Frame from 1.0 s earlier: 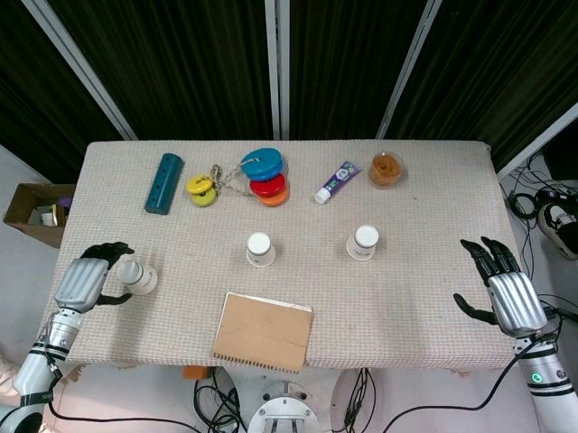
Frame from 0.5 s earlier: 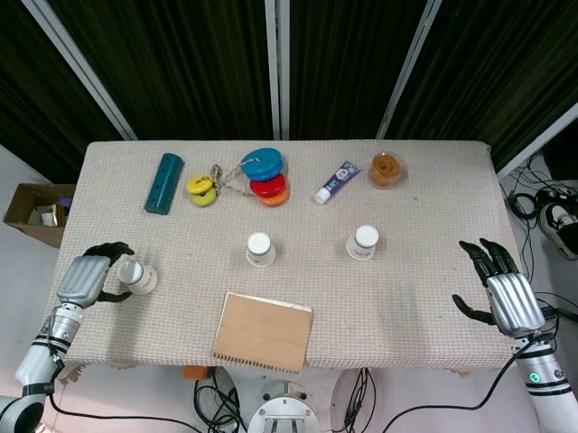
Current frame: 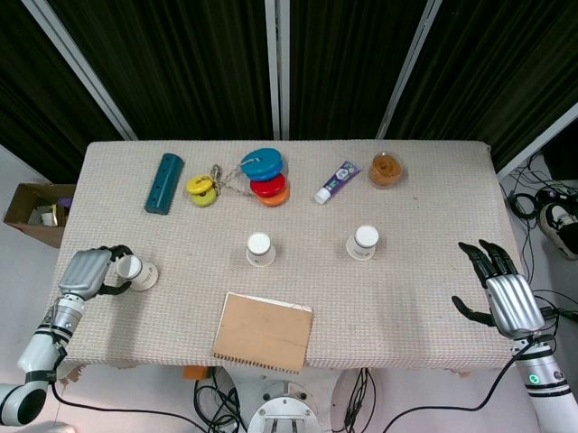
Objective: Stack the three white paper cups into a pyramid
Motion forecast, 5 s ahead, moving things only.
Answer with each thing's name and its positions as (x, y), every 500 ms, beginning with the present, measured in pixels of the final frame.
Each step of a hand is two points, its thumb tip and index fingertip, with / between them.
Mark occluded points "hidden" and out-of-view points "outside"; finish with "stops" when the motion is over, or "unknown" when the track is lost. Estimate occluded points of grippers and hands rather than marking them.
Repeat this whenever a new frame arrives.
white paper cup: (136, 272) (181, 255) (222, 251) (236, 249) stops
white paper cup: (362, 243) (362, 243) (362, 243) (362, 243) (362, 243) (362, 243) (362, 243) (362, 243) (359, 241) (318, 231) (254, 233)
left robot hand: (130, 282)/(132, 254) (172, 266)/(177, 236) (213, 259)/(223, 231) (227, 257)/(237, 229) (230, 257)/(240, 230) (228, 259)/(240, 227) (208, 266)/(220, 225) (167, 275)/(173, 230) (138, 283)/(139, 236) (127, 290)/(127, 244) (122, 296)/(121, 249)
right robot hand: (452, 297)/(459, 244) (457, 300)/(464, 247) (466, 305)/(477, 251) (470, 307)/(481, 253) (471, 307)/(483, 253) (462, 304)/(471, 250) (432, 289)/(430, 239) (388, 264)/(376, 222) (368, 249)/(354, 218) (329, 238)/(314, 210) (262, 238)/(241, 211)

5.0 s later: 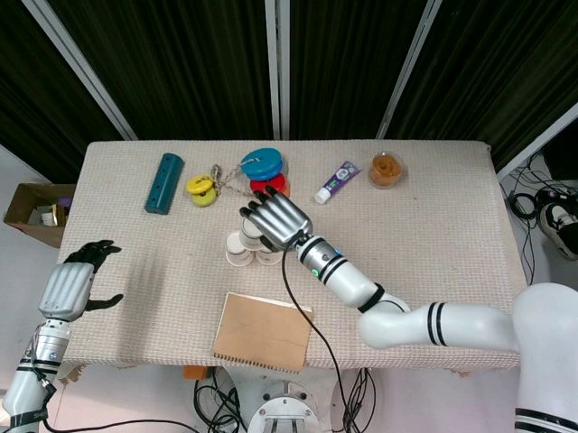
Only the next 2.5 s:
left robot hand: (122, 296)/(121, 249) (120, 299)/(117, 253) (122, 298)/(119, 252) (119, 297)/(117, 251) (110, 295)/(107, 249) (93, 304)/(90, 258)
right robot hand: (262, 238)/(241, 211) (252, 244)/(230, 216) (253, 243)/(231, 215) (264, 241)/(239, 209) (305, 236)/(280, 197) (436, 271)/(434, 226)

